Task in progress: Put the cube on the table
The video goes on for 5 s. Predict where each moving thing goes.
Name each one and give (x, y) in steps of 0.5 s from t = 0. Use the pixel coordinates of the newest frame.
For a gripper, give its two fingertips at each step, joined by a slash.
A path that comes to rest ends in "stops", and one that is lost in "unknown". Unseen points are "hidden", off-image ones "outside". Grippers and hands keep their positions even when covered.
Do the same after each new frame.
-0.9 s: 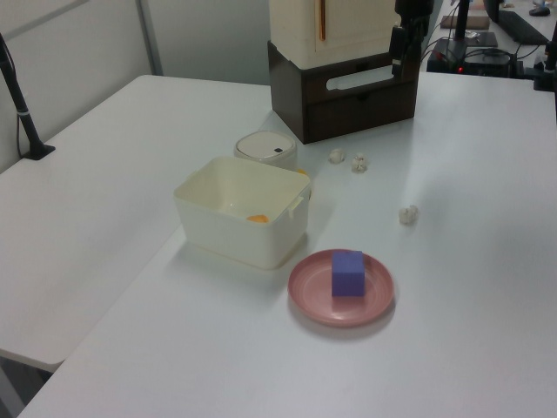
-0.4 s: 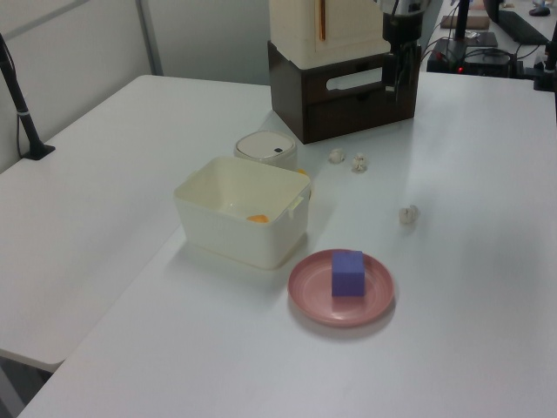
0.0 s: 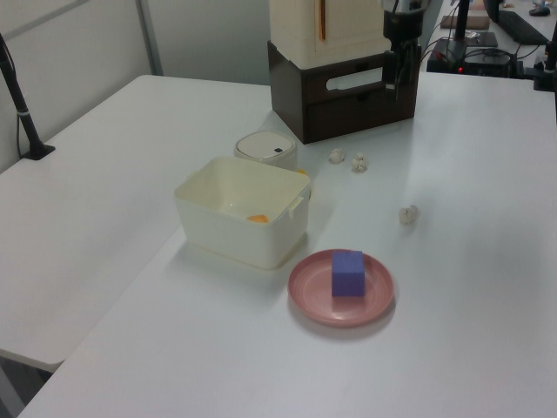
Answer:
purple cube: (348, 273) (348, 273) (348, 273) (344, 274) (342, 274) (342, 278) (338, 280) stops
pink plate: (341, 287) (341, 287) (341, 287) (337, 287) (334, 289) (333, 294) stops
black robot gripper: (392, 98)/(406, 80) (379, 161)/(383, 136) (369, 225)/(366, 196) (356, 266)/(353, 237) (349, 286)/(346, 257) (349, 292)/(345, 263) (337, 277)/(337, 250) (337, 277)/(336, 250) (341, 277)/(339, 249) (346, 286)/(341, 258) (346, 285)/(341, 264)

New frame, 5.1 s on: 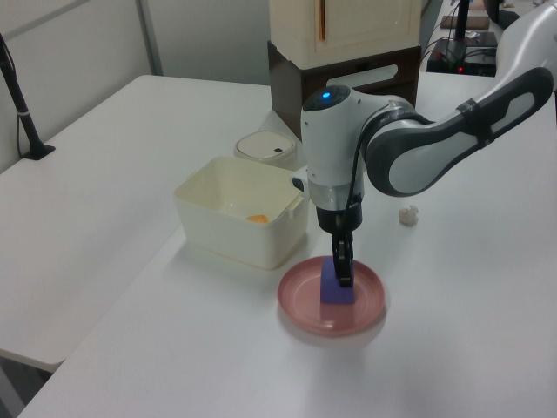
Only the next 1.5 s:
purple cube: (338, 281) (344, 217) (363, 179) (385, 191)
black robot gripper: (346, 285)/(341, 265) (351, 221)/(348, 204) (364, 175)/(362, 160) (365, 142)/(373, 122)

